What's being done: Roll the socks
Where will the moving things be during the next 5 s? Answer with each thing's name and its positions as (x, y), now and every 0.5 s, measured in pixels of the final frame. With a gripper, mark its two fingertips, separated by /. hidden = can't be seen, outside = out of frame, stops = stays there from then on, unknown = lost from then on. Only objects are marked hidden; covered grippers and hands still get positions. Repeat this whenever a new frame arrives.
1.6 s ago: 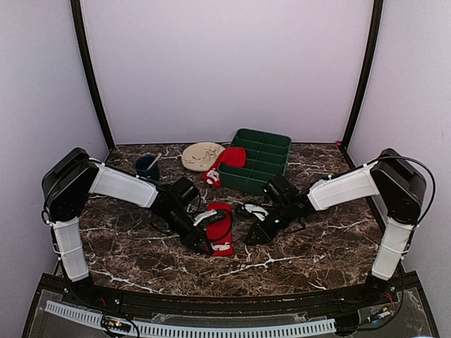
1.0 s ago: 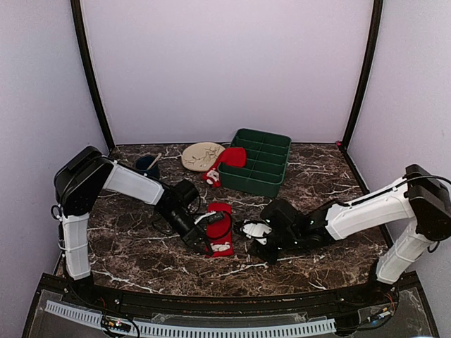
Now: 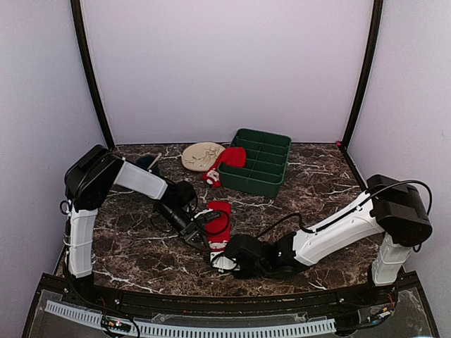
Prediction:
red Santa sock: (218, 226) (216, 226) (214, 226) (212, 226) (215, 226) (221, 226) (221, 230) (222, 235) stops
robot's left gripper: (209, 252)/(209, 251) (208, 252)/(209, 252) (209, 252)/(209, 252) (209, 252)/(209, 252) (206, 241)/(209, 239) (202, 226)/(207, 226) (192, 220)/(198, 221) (198, 226)/(205, 232) (192, 221)/(200, 231) (202, 247)/(205, 255) (210, 254)/(211, 263)
robot's right gripper: (230, 260)/(230, 248) (227, 256)/(226, 245) (223, 254)/(223, 247) (223, 249)/(223, 248) (223, 250)/(223, 249) (225, 253)/(225, 252) (226, 256)/(226, 256) (226, 264)/(226, 264) stops

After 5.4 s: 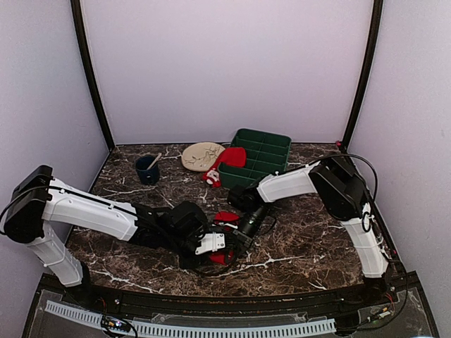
robot's left gripper: (211, 253)/(211, 264) (213, 254)/(213, 261) (214, 258)/(214, 259) (213, 259)/(213, 261) (212, 259)/(212, 261) (210, 253)/(210, 254) stops
robot's right gripper: (227, 262)/(227, 262) (226, 262)/(226, 262) (226, 262)/(227, 261) (225, 260)/(226, 260) (230, 254)/(231, 253) (233, 250)/(235, 249) (239, 244)/(240, 242) (251, 241)/(253, 237) (238, 257)/(240, 249) (228, 260)/(229, 250) (228, 262)/(228, 251)

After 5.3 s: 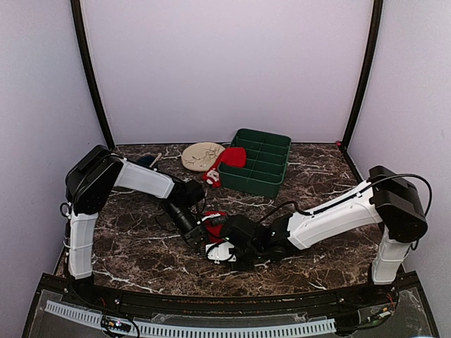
robot's left gripper: (210, 256)/(211, 256) (210, 256)/(210, 256) (210, 253)/(210, 253) (209, 251)/(212, 251) (206, 241)/(210, 242) (199, 231)/(204, 232) (192, 225)/(198, 227) (194, 228)/(201, 234) (198, 237)/(202, 244) (202, 247)/(206, 255) (206, 246)/(210, 256)
robot's right gripper: (225, 260)/(225, 249) (225, 258)/(224, 251) (225, 253)/(225, 250) (225, 251)/(225, 249) (224, 252)/(224, 251) (222, 253)/(222, 251) (223, 258)/(223, 256) stops

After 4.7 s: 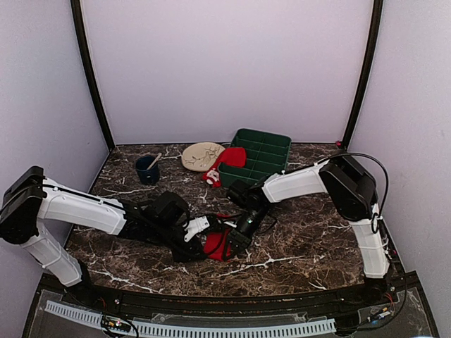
red Santa sock: (218, 237) (218, 238) (217, 238) (217, 239) (216, 238) (214, 238) (213, 242) stops
robot's left gripper: (202, 249)/(206, 258) (207, 247)/(211, 257) (209, 255)/(210, 258) (210, 258)/(210, 260) (209, 256)/(209, 258) (208, 251)/(208, 252) (207, 257)/(207, 257) (206, 259)/(206, 259) stops
robot's right gripper: (224, 259)/(224, 258) (225, 259)/(225, 258) (225, 259)/(225, 259) (225, 259)/(226, 257) (233, 253)/(234, 252) (238, 242)/(239, 240) (236, 251)/(238, 246) (228, 260)/(229, 251) (221, 262)/(222, 251) (221, 266)/(221, 256) (220, 263)/(220, 260)

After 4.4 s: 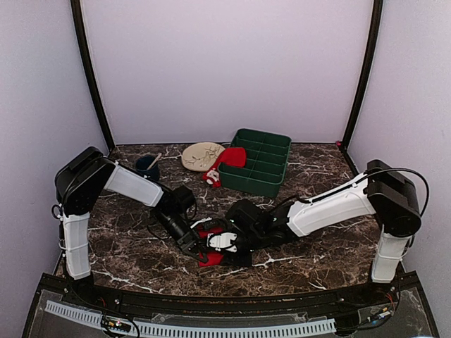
robot's left gripper: (205, 261)/(206, 261) (205, 261)/(205, 262) (203, 259)/(206, 259) (198, 251)/(202, 252) (193, 236)/(198, 239) (190, 226)/(195, 231) (195, 236)/(199, 242) (199, 242)/(203, 250) (200, 253)/(203, 262) (205, 253)/(207, 263) (205, 255)/(208, 265)
robot's right gripper: (220, 265)/(221, 255) (220, 264)/(220, 260) (220, 261)/(220, 260) (220, 259)/(220, 258) (218, 256)/(219, 255) (219, 258)/(219, 257) (221, 260)/(222, 259) stops

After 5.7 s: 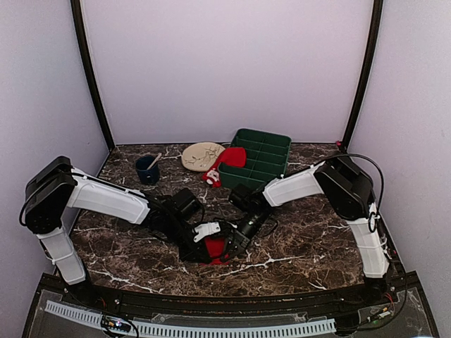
robot's left gripper: (209, 259)/(210, 262) (209, 258)/(210, 262) (210, 259)/(212, 262) (209, 260)/(211, 262) (209, 262)/(210, 263) (208, 264)/(209, 264) (207, 265)/(208, 265) (207, 265)/(208, 265) (207, 265)/(209, 265) (202, 259)/(206, 261) (195, 249)/(201, 253)
robot's right gripper: (223, 260)/(223, 260) (227, 256)/(228, 255) (231, 248)/(233, 247) (240, 245)/(242, 242) (234, 256)/(236, 248) (225, 260)/(226, 250) (224, 266)/(225, 256) (223, 267)/(224, 259) (223, 265)/(223, 262) (222, 265)/(222, 263) (221, 260)/(221, 259)

